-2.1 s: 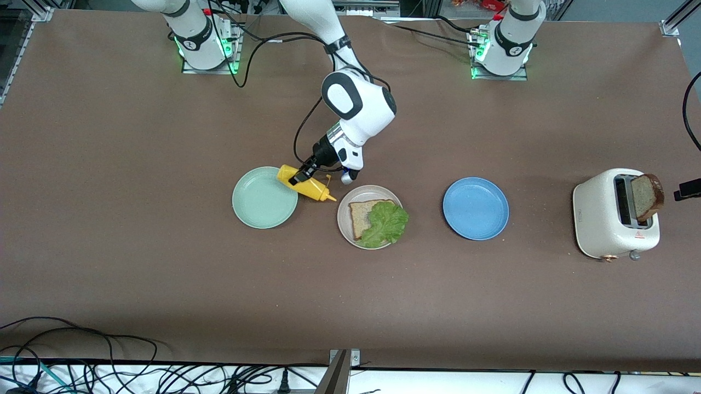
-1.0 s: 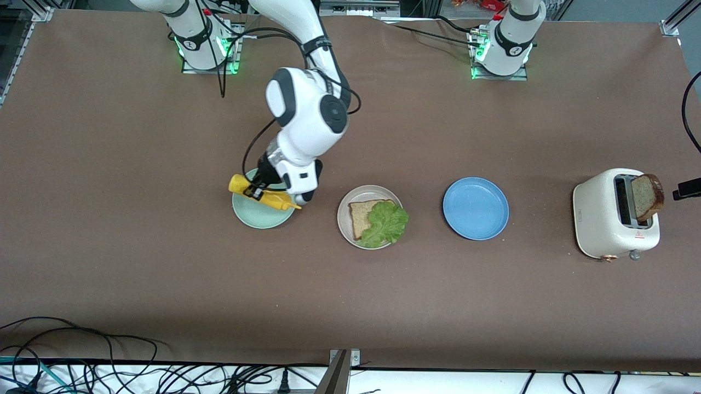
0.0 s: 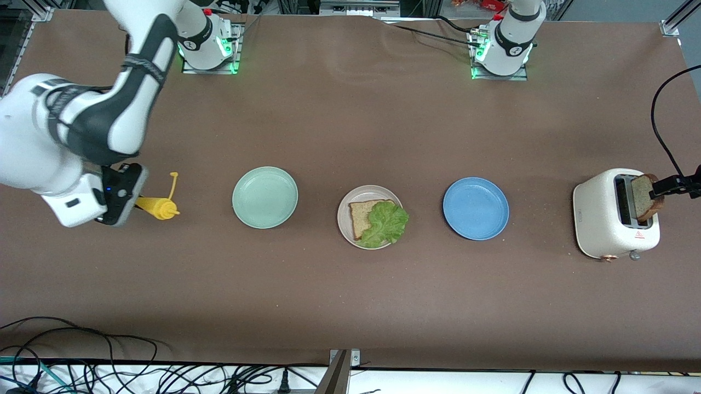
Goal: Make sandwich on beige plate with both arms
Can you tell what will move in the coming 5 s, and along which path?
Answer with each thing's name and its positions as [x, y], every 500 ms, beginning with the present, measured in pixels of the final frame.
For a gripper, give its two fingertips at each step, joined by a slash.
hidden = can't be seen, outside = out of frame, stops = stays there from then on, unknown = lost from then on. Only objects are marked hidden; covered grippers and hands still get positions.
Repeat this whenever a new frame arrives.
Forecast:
yellow mustard bottle: [153, 206] [142, 196] [142, 181] [150, 179] [155, 179] stops
bread slice: [646, 197] [646, 197] [648, 197] [654, 197] [663, 195] [614, 189] [536, 182] [436, 189] [390, 206] [374, 213] [368, 217]
robot's left gripper: [653, 196]/[690, 195] [645, 196]/[680, 195] [650, 195]/[662, 194] [655, 195]/[660, 194] [673, 189]/[677, 188] [655, 176]/[659, 177] [547, 178]/[550, 178] [448, 190]/[450, 190] [396, 207]/[398, 207] [377, 215]/[379, 215] [374, 216]/[376, 216]
robot's right gripper: [141, 206]/[144, 200] [140, 198]/[142, 193] [145, 183]/[147, 178] [157, 183]/[159, 179] [161, 185]/[162, 180] [165, 187]/[167, 183] [162, 192]/[167, 180] [151, 195]/[159, 177] [125, 194]/[132, 175] [96, 199]/[101, 178] [73, 201]/[77, 181]

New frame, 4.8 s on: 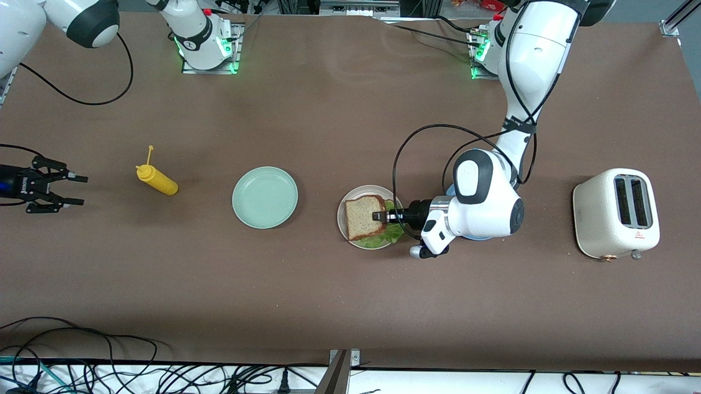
robot's left gripper: [373, 215]/[375, 215] [375, 216]/[380, 216] [376, 215]/[396, 217] [412, 216]/[438, 220] [482, 214]/[512, 220] [539, 204]/[577, 209] [567, 189]/[608, 191] [577, 169]/[617, 169] [574, 153]/[613, 154] [578, 151]/[618, 152] [583, 155]/[625, 157]
robot's right gripper: [86, 201]/[89, 180] [54, 196]/[63, 175] [45, 176]/[67, 163] [48, 156]/[91, 158] [71, 162]/[111, 170] [69, 157]/[106, 167] [70, 162]/[107, 171] stops

